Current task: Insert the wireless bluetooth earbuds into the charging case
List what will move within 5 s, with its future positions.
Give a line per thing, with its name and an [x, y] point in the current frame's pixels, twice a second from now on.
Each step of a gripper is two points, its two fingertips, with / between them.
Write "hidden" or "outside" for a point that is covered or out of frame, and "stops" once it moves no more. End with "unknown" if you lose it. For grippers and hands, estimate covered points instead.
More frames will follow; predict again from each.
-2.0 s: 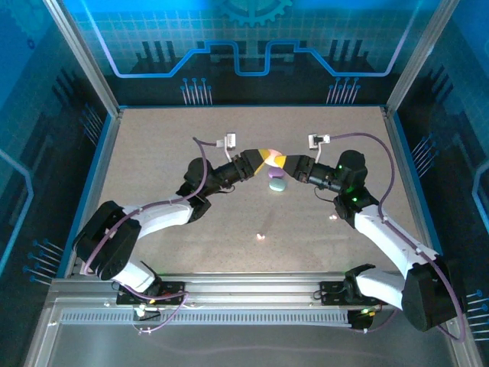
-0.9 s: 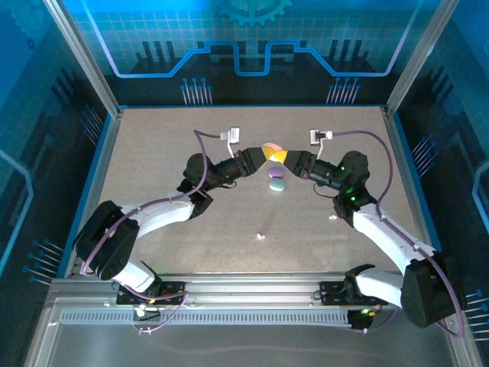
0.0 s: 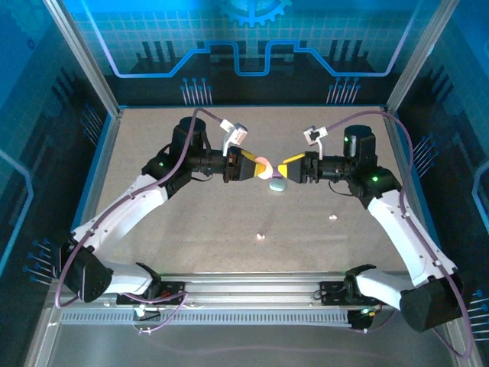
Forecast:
pink charging case: [264, 168] [264, 175] [263, 174] [262, 174] [261, 163] [261, 158] [264, 168] [264, 171] [263, 166] [262, 158] [261, 156]
robot's left gripper: [261, 164]/[263, 167] [263, 172]/[264, 175] [263, 174]/[264, 177] [261, 164]/[266, 173] [257, 161]/[264, 167] [261, 160]/[264, 162] [264, 169]/[266, 172] [265, 173]/[266, 176] [248, 168]/[259, 182] [251, 155]/[267, 174] [254, 154]/[265, 166]
robot's right gripper: [280, 168]/[284, 164] [267, 174]/[267, 170] [268, 175]/[268, 173] [267, 173]/[267, 172] [267, 160]/[268, 160] [268, 156]/[269, 155] [268, 160]/[270, 157] [266, 169]/[266, 167] [266, 161]/[268, 162] [263, 154]/[264, 157] [264, 153]/[266, 156]

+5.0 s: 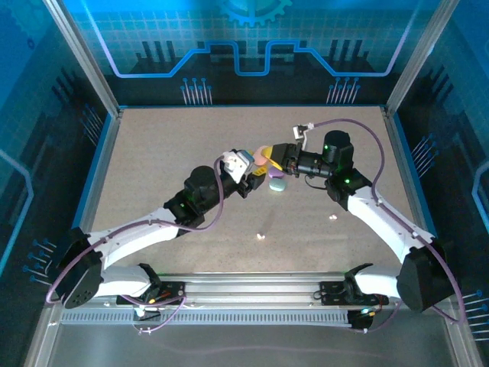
pink charging case: [261, 156] [262, 158] [263, 159] [267, 174] [267, 181] [264, 177] [262, 168] [260, 160] [259, 159] [260, 162] [264, 168]
robot's left gripper: [254, 155]/[265, 166] [259, 157]/[267, 166] [260, 158]/[268, 167] [264, 171]/[269, 182] [265, 178]/[268, 190] [260, 169]/[266, 189] [255, 162]/[262, 182] [255, 156]/[263, 172] [256, 155]/[263, 170] [257, 157]/[262, 167] [260, 166]/[264, 175]
robot's right gripper: [264, 153]/[266, 156] [265, 156]/[266, 159] [265, 157]/[267, 159] [268, 164]/[271, 166] [269, 179]/[271, 180] [269, 178]/[269, 179] [267, 164]/[267, 166] [264, 158]/[264, 161] [263, 157]/[263, 160] [262, 158]/[262, 161] [274, 153]/[279, 156]

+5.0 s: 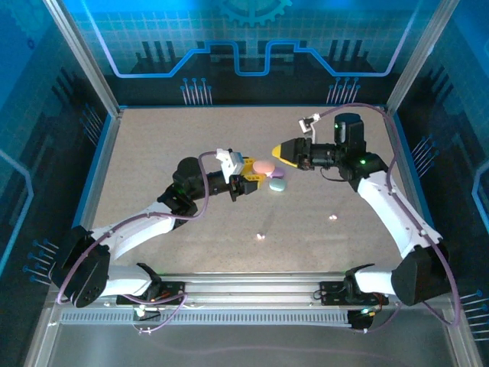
pink charging case: [264, 168] [266, 171] [266, 171] [267, 169] [267, 170] [266, 172] [267, 171] [267, 173] [268, 175] stops
robot's left gripper: [260, 166]/[264, 175] [262, 168]/[266, 178] [263, 169]/[266, 178] [264, 167]/[267, 177] [264, 169]/[267, 179] [264, 172]/[267, 181] [264, 174]/[267, 182] [266, 174]/[268, 183] [267, 177]/[269, 186] [268, 179]/[269, 189] [269, 176]/[270, 192]
robot's right gripper: [274, 152]/[278, 156] [275, 175]/[284, 163] [273, 177]/[281, 163] [272, 178]/[280, 165] [274, 175]/[283, 164] [276, 168]/[285, 158] [277, 162]/[287, 153] [273, 168]/[281, 157] [271, 172]/[274, 164] stops

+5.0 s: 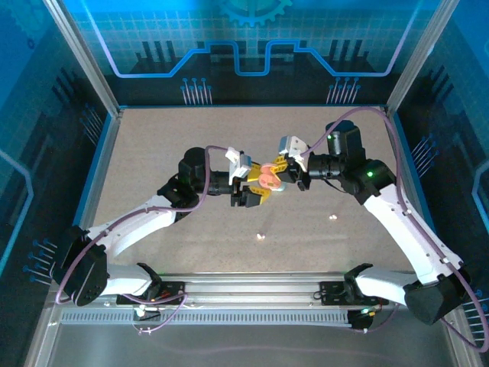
pink charging case: [270, 177] [269, 176] [268, 175] [268, 175] [268, 174] [268, 174] [268, 173] [260, 171] [245, 168] [226, 163] [216, 160]
robot's left gripper: [269, 176]/[270, 192] [269, 174]/[271, 192] [270, 175]/[272, 192] [271, 174]/[273, 189] [272, 174]/[273, 189] [272, 175]/[273, 189] [271, 176]/[273, 186] [264, 175]/[267, 185] [245, 167]/[250, 176] [217, 162]/[224, 170] [218, 163]/[224, 171]
robot's right gripper: [272, 169]/[272, 167] [271, 169]/[271, 166] [271, 167]/[272, 164] [271, 167]/[271, 164] [271, 167]/[272, 164] [271, 166]/[272, 163] [271, 168]/[275, 158] [310, 148]/[320, 146] [286, 210]/[292, 210] [258, 228]/[265, 225] [254, 232]/[260, 229]

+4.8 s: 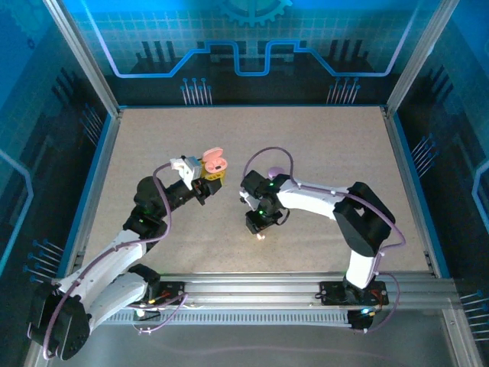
pink charging case: [215, 161] [219, 158] [222, 158] [224, 154] [230, 150] [237, 152] [242, 154] [245, 153] stops
pink earbud: [261, 236] [261, 236] [262, 236] [263, 220] [264, 186] [262, 164] [258, 160] [256, 160] [255, 157] stops
robot's left gripper: [217, 162]/[223, 170] [221, 162]/[228, 169] [224, 160]/[230, 167] [225, 159]/[232, 167] [232, 151]/[238, 158] [239, 156]/[243, 164] [245, 156]/[249, 165] [247, 157]/[251, 166] stops
robot's right gripper: [254, 230]/[260, 226] [257, 235]/[262, 232] [258, 236]/[263, 233] [257, 233]/[260, 231] [265, 171]/[266, 172] [263, 158]/[263, 160] [255, 156]/[255, 157] [254, 155]/[255, 156] [254, 151]/[255, 152] stops

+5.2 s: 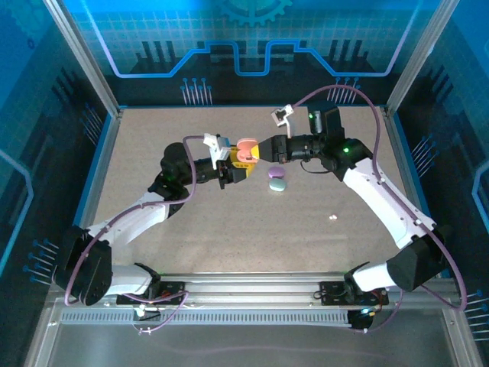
robot's right gripper: [253, 152]/[255, 152] [252, 153]/[255, 152] [252, 154]/[256, 152] [252, 154]/[258, 153] [254, 155]/[259, 153] [256, 156]/[260, 155] [263, 155]/[269, 153] [328, 170]/[337, 174] [331, 204]/[339, 213] [330, 210]/[338, 220] [327, 208]/[336, 217]

